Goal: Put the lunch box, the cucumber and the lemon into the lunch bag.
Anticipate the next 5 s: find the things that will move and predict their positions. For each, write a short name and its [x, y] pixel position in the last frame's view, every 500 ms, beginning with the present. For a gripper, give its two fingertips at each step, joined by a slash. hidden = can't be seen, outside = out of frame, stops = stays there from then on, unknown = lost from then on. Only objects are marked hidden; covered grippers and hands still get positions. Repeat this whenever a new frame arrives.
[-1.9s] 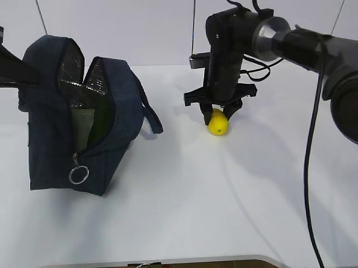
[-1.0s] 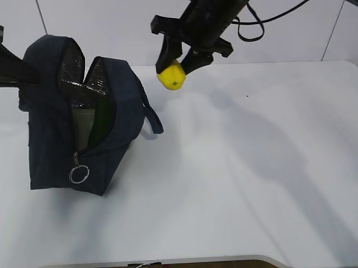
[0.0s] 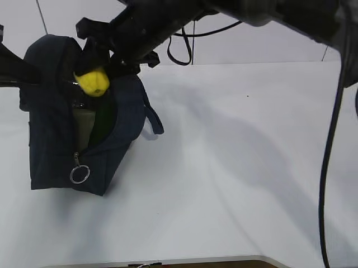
yellow lemon: [92, 80] [87, 94] [82, 128] [82, 128] [82, 128] [82, 128] [82, 128] [82, 128] [82, 128] [83, 128] [104, 129]
navy lunch bag: [81, 116] [81, 116] [81, 116] [81, 116] [81, 116] [81, 116] [81, 116] [81, 117] [81, 117] [82, 116] [100, 116]
green cucumber: [101, 123] [101, 123] [102, 123] [102, 123] [102, 123] [102, 123] [102, 123] [102, 123] [102, 123] [102, 123] [119, 124]
pale green lunch box: [82, 130] [82, 130] [82, 130] [82, 130] [82, 130] [82, 130] [82, 130] [82, 130] [82, 130] [83, 129] [103, 129]
robot's left gripper: [49, 79]/[50, 78] [49, 79]/[50, 78] [49, 79]/[50, 78] [49, 79]/[50, 78] [49, 79]/[50, 78] [49, 79]/[50, 78] [50, 81]/[51, 80] [50, 81]/[51, 80] [50, 81]/[51, 80] [50, 81]/[51, 80] [65, 74]/[66, 73]
robot's right gripper: [108, 55]/[125, 61] [100, 62]/[121, 69] [102, 61]/[124, 66] [131, 47]/[154, 47] [154, 57]/[177, 55] [168, 63]/[187, 70] [161, 57]/[179, 67] [152, 69]/[167, 81] [155, 72]/[161, 77] [159, 74]/[159, 74] [163, 65]/[163, 65]

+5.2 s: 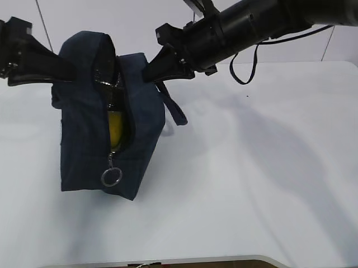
yellow lemon: [114, 129] hidden hidden hidden hidden hidden [190, 117] [190, 117] [190, 117] hidden hidden
navy lunch bag: [109, 116] [150, 125] [176, 119] [186, 115] [186, 114] [186, 113] [188, 113] [188, 113] [188, 114] [187, 116] [187, 119]
robot's left gripper: [85, 76]/[86, 75] [137, 99]/[138, 98] [163, 84]/[164, 83] [173, 90]/[174, 90] [169, 85]/[171, 85] [169, 85]/[170, 85] [169, 85]/[170, 85] [169, 85]/[170, 85] [169, 86]/[170, 86] [171, 106]/[173, 106] [177, 105]/[178, 105]
robot's right gripper: [168, 63]/[168, 63] [201, 62]/[201, 62] [221, 56]/[221, 56] [228, 52]/[228, 52] [229, 49]/[229, 49] [222, 46]/[229, 47] [217, 35]/[232, 37] [223, 65]/[238, 65] [214, 131]/[226, 125] [212, 171]/[220, 157] [208, 180]/[214, 163]

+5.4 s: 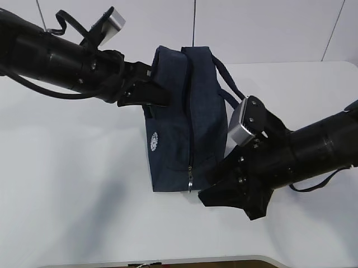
robot's right gripper: [212, 181]/[218, 164] [202, 179]/[209, 165] [188, 186]/[196, 172] [189, 181]/[197, 167] [197, 174]/[197, 174] [197, 172]/[198, 172] [203, 169]/[203, 169] [208, 173]/[208, 173] [209, 163]/[209, 163] [213, 150]/[213, 150] [217, 139]/[217, 139]

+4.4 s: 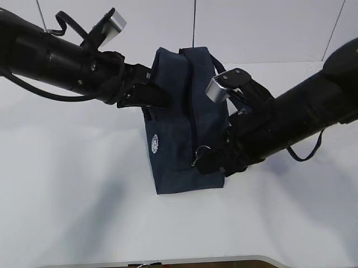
robot's left gripper: [180, 105]/[182, 105] [179, 106]/[181, 105] [179, 105]/[180, 105] [178, 105]/[180, 105] [178, 105]/[181, 105] [174, 108]/[190, 104] [169, 98]/[182, 89] [157, 99]/[169, 93] [150, 124]/[166, 121] [162, 125]/[183, 126] [171, 128]/[191, 128]
robot's right gripper: [211, 151]/[212, 151] [218, 141]/[218, 141] [221, 130]/[221, 130] [220, 119]/[220, 118] [219, 110]/[219, 110] [213, 106]/[213, 106] [213, 107]/[213, 106] [216, 109]/[216, 109] [214, 91]/[214, 91] stops

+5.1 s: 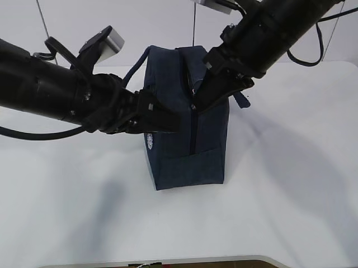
navy lunch bag: [187, 118] [186, 118] [186, 118] [185, 118] [185, 118] [186, 118] [186, 118] [185, 120] [184, 120] [174, 118] [160, 111]
robot's left gripper: [173, 128]/[191, 128] [181, 128]/[182, 128] [181, 128]/[182, 128] [180, 129]/[181, 129] [180, 132]/[181, 133] [180, 136]/[181, 136] [180, 137]/[181, 137] [175, 146]/[175, 146] [174, 146]/[175, 147] [150, 135]/[151, 135] [111, 101]/[111, 101]
robot's right gripper: [214, 90]/[215, 90] [214, 91]/[214, 91] [215, 75]/[215, 75] [210, 64]/[210, 64] [219, 51]/[219, 51] [223, 44]/[223, 44] [218, 30]/[218, 30] [212, 31]/[212, 31] [212, 32]/[212, 32] [224, 35]/[224, 35] [230, 27]/[230, 27]

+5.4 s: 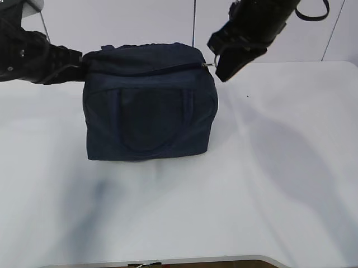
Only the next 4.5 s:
navy lunch bag: [149, 102] [143, 106] [136, 110] [132, 110] [133, 109] [134, 109] [134, 109] stops
robot's left gripper: [102, 71]/[102, 71] [96, 65]/[97, 65] [95, 66]/[96, 66] [93, 66]/[94, 66] [94, 67]/[95, 67] [94, 67]/[95, 67] [94, 68]/[94, 68] [94, 68]/[94, 68] [89, 73]/[89, 73] [88, 73]/[88, 73]
robot's right gripper: [245, 69]/[245, 69] [230, 72]/[231, 72] [226, 73]/[226, 73] [192, 72]/[193, 72] [217, 64]/[217, 64] [226, 73]/[226, 73] [216, 66]/[216, 66] [213, 76]/[213, 76] [228, 72]/[228, 72] [228, 90]/[228, 90]

